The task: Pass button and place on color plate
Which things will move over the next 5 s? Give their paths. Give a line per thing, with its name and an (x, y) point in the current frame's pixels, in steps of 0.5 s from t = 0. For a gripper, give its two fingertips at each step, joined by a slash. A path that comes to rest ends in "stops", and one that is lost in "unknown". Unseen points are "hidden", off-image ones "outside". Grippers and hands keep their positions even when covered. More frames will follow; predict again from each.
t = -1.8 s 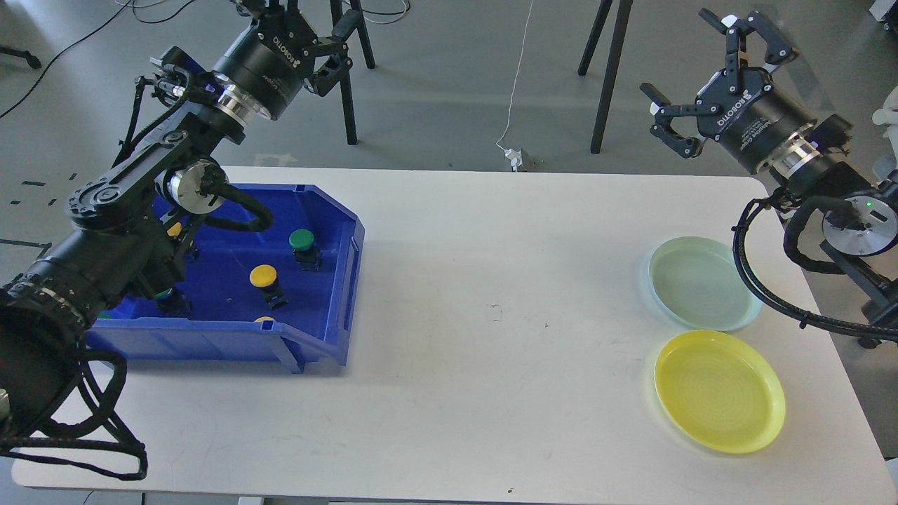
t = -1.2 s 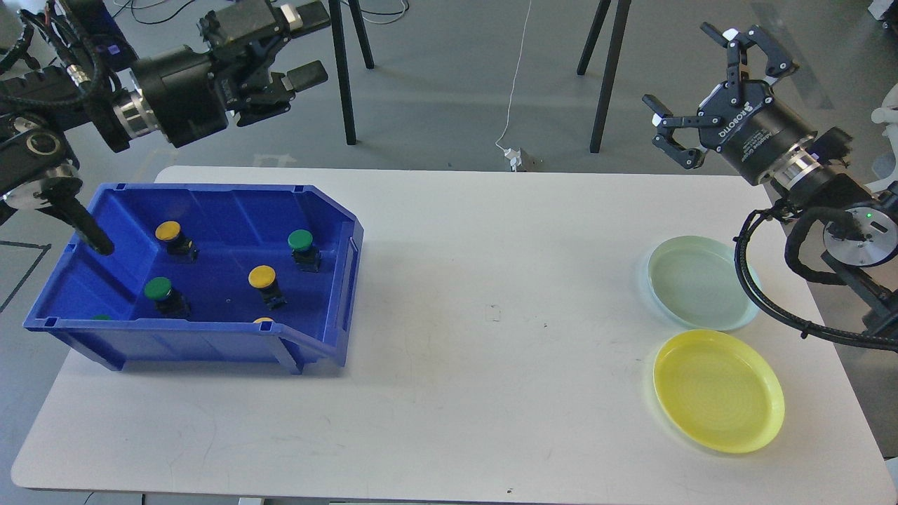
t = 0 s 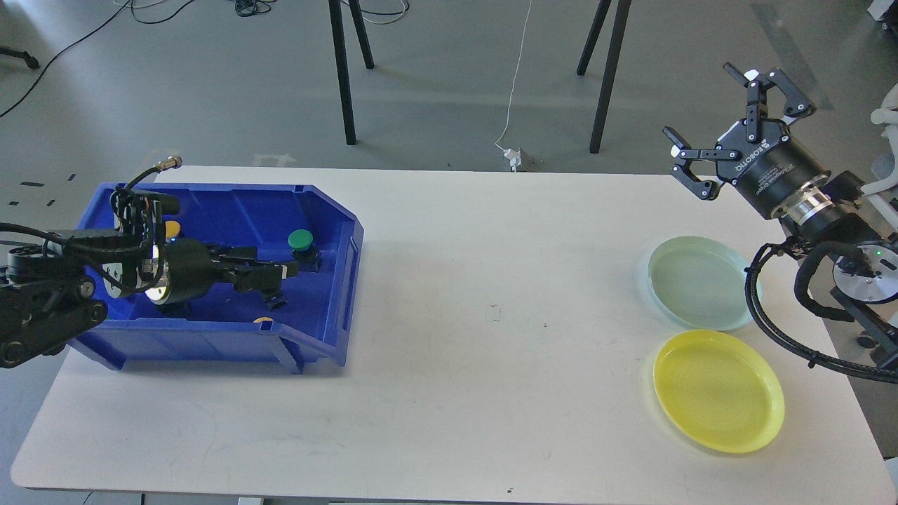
yellow push button: (267, 286) (267, 286) (267, 286) (267, 286) (267, 286) (269, 282) (276, 214) (461, 144) (490, 147) (502, 158) (502, 159)
robot's left gripper: (288, 268)/(248, 256) (283, 275)/(242, 264) (277, 281)/(237, 270) (279, 285)/(241, 275) (274, 281)/(253, 276) (265, 277)/(262, 276) (269, 198)/(265, 198) (455, 118)/(454, 123) (489, 142)/(487, 148) stops
robot's right gripper: (726, 67)/(669, 125) (723, 77)/(668, 134) (724, 82)/(668, 139) (724, 88)/(669, 144) (724, 91)/(669, 146) (725, 96)/(671, 151) (736, 80)/(676, 136) (745, 151)/(688, 208) (600, 216)/(558, 278) (563, 151)/(523, 223) (555, 122)/(513, 194)

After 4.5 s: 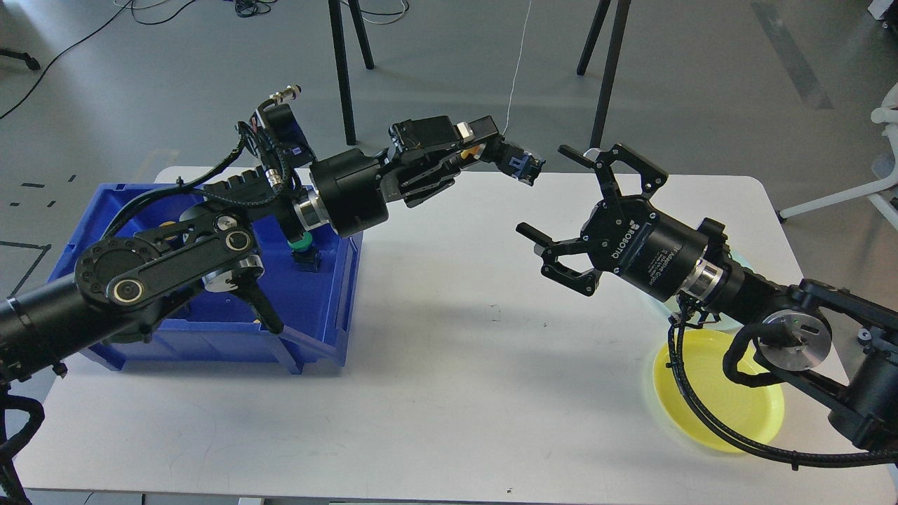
yellow push button: (502, 159) (502, 159) (501, 157) (501, 157) (519, 151) (685, 264) (752, 342) (754, 381) stops
robot's left gripper: (489, 144)/(487, 150) (488, 144)/(487, 150) (487, 144)/(485, 150) (487, 141)/(484, 151) (481, 128)/(474, 164) (442, 108)/(439, 154) (311, 120)/(294, 147) (287, 164)/(259, 176) (202, 243)/(158, 234) (172, 282)/(123, 274) (176, 282)/(127, 275)
robot's right gripper: (562, 151)/(522, 223) (553, 123)/(512, 195) (515, 136)/(496, 173) (505, 150)/(502, 156) (515, 147)/(514, 150) (695, 262)/(694, 264) (777, 381)/(771, 396) (772, 361)/(747, 416) (830, 170)/(753, 224) (857, 96)/(761, 150) (855, 102)/(760, 157)

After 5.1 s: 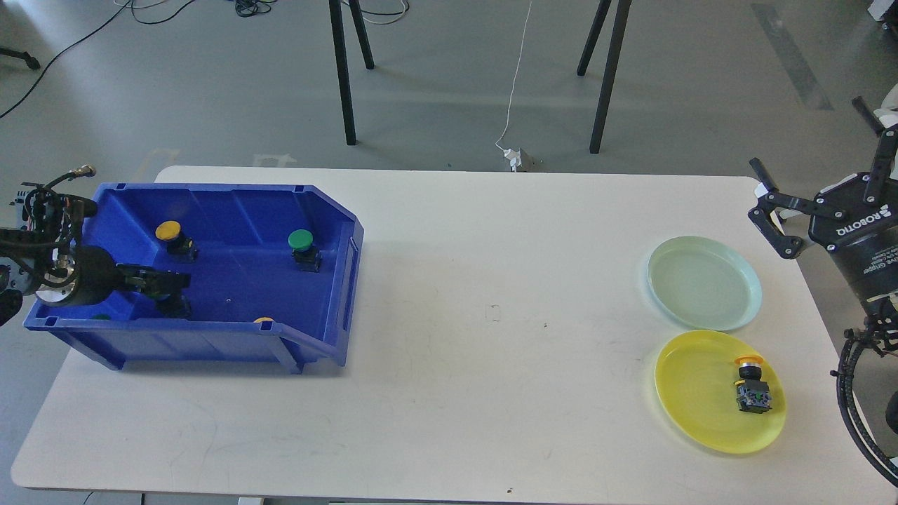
green push button: (166, 297) (166, 297) (178, 284) (231, 215) (359, 151) (443, 146) (472, 149) (473, 150) (473, 151) (470, 155) (493, 149)
robot's left gripper: (177, 282)/(128, 276) (181, 287)/(139, 281) (169, 295)/(147, 292) (178, 271)/(175, 270) (312, 148)/(310, 149) (449, 141)/(448, 144) (450, 147)/(448, 150) (453, 148)/(451, 152) (452, 149)/(450, 153) (454, 150)/(450, 156) (455, 137)/(442, 162)
robot's right gripper: (855, 102)/(760, 157) (855, 102)/(759, 156) (856, 102)/(760, 156) (855, 103)/(760, 157) (825, 114)/(740, 174) (713, 144)/(649, 203) (571, 127)/(526, 189) (521, 119)/(479, 181) (493, 126)/(468, 168) (476, 143)/(471, 154) (473, 147)/(471, 150)

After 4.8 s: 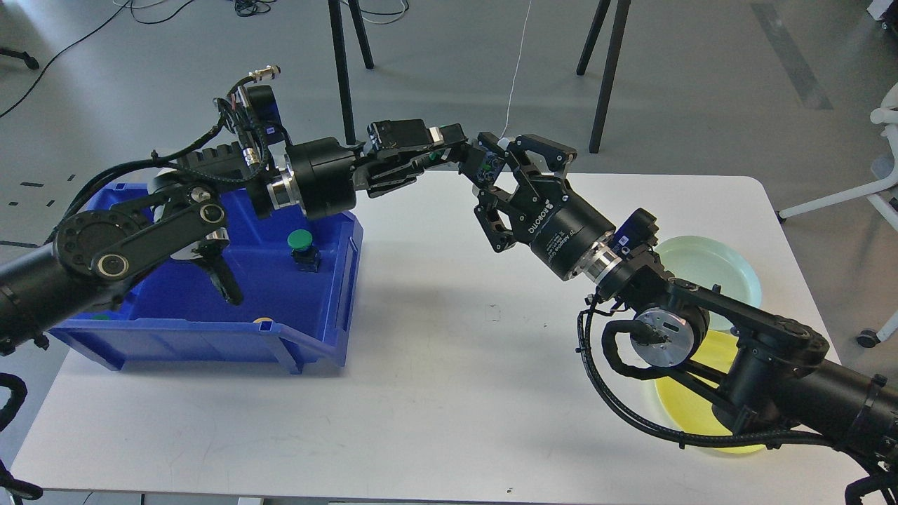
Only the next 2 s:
green push button: (469, 157) (536, 136) (708, 244) (714, 280) (686, 297)
robot's left gripper: (455, 140)/(443, 163) (454, 135)/(441, 162) (453, 134)/(440, 162) (453, 134)/(440, 162) (407, 79)/(408, 124)
robot's right gripper: (473, 147)/(470, 151) (538, 130)/(536, 133) (727, 236)/(727, 239) (730, 254)/(737, 294) (715, 132)/(695, 187)

